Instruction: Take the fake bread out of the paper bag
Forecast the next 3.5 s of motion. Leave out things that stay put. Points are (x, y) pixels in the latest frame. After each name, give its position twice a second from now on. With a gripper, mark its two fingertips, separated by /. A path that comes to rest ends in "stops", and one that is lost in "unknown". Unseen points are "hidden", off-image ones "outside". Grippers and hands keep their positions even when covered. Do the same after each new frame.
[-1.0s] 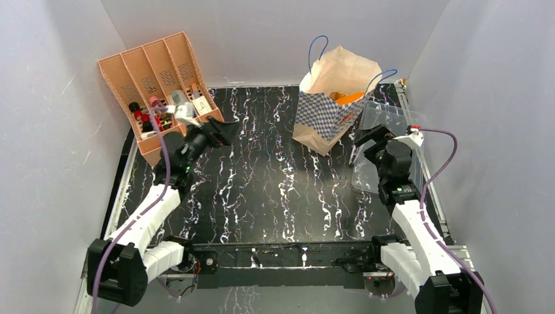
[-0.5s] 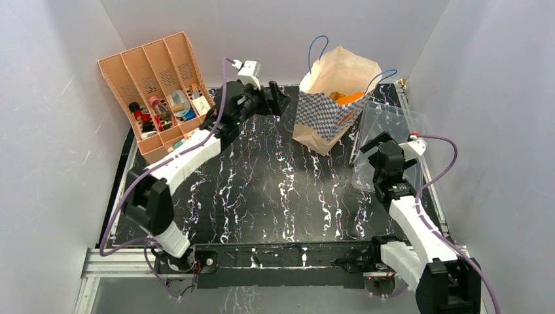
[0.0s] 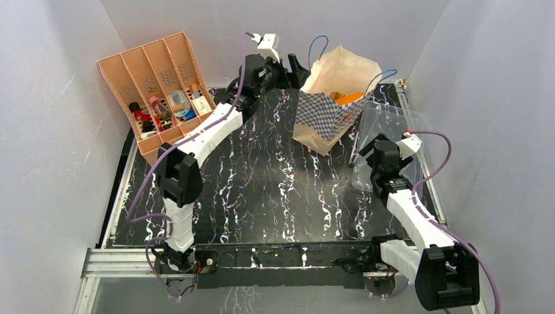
checkered brown paper bag: (335, 101) (335, 101) (336, 101) (332, 99) (320, 95) (289, 85) (285, 89) (291, 101)
long orange bread loaf: (348, 101) (348, 101) (348, 101) (338, 95) (322, 86) (289, 76) (286, 81) (300, 97)
small brown bread: (336, 97) (336, 97) (337, 97) hidden hidden hidden hidden (282, 88)
robot's left gripper: (289, 71)/(310, 73) (300, 71)/(321, 75) (305, 78)/(325, 85) (312, 87)/(312, 87) (288, 84)/(288, 84) (271, 82)/(271, 82) (269, 84)/(269, 84) (263, 86)/(263, 86)
robot's right gripper: (367, 150)/(382, 162) (363, 152)/(377, 163) (357, 150)/(370, 157) (348, 153)/(358, 157) (343, 153)/(351, 156) (344, 154)/(351, 156) (346, 159)/(349, 160) (326, 160)/(326, 160)

